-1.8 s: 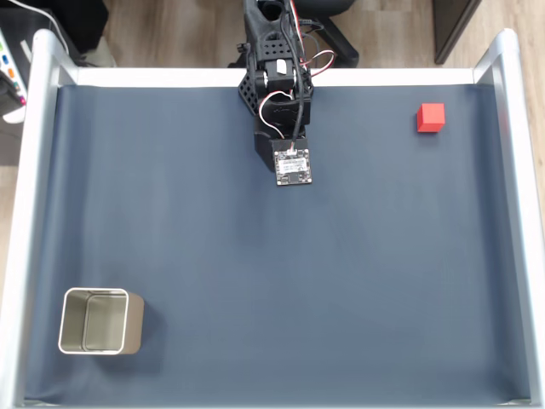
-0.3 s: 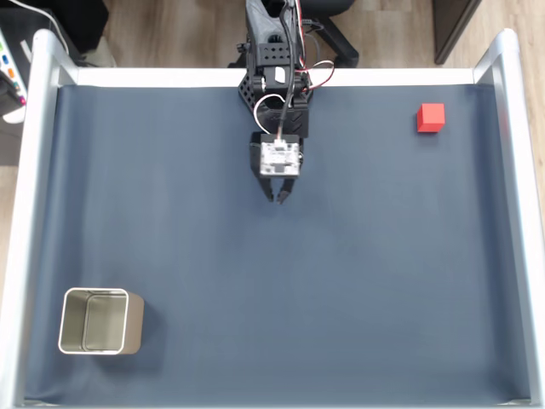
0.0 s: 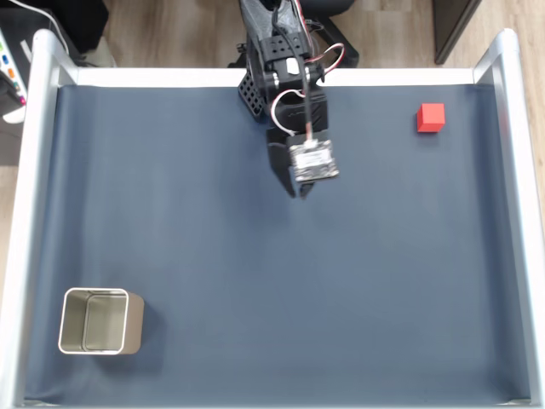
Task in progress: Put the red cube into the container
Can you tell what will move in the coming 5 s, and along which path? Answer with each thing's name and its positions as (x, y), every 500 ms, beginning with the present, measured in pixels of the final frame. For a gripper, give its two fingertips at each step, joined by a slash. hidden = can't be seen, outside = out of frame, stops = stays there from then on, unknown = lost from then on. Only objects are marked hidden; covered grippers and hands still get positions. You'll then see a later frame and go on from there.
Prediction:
red cube: (431, 118) (431, 118) (431, 118) (431, 118) (431, 118) (431, 118) (431, 118) (431, 120) (431, 121) (389, 175) (336, 243)
gripper: (302, 200)/(302, 200) (356, 174)/(356, 173) (415, 152)/(422, 138) (431, 132)/(433, 108) (424, 122)/(424, 97) (426, 123)/(427, 99) (430, 127)/(433, 103) (433, 130)/(435, 113) (432, 131)/(435, 117) (420, 180)/(430, 169) (324, 248)/(340, 243)

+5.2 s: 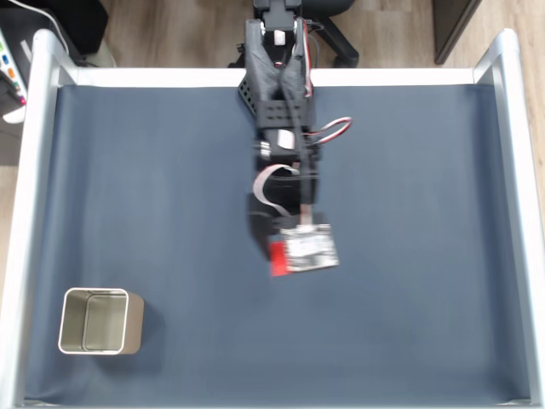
red cube: (284, 257) (181, 284) (123, 304) (89, 307) (83, 315) (86, 318) (119, 326) (114, 315) stops
gripper: (273, 260)/(291, 259) (173, 282)/(190, 286) (115, 300)/(132, 308) (84, 303)/(99, 312) (75, 311)/(90, 321) (80, 313)/(95, 324) (78, 315)/(104, 334) (77, 316)/(94, 329) (110, 309)/(110, 309) (268, 259)/(268, 259) (292, 205)/(292, 205)

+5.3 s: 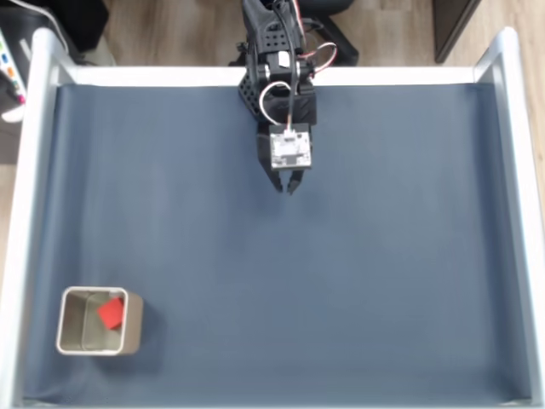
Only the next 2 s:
gripper: (285, 198)/(285, 198) (275, 189)/(275, 189) (274, 174)/(274, 174) stops

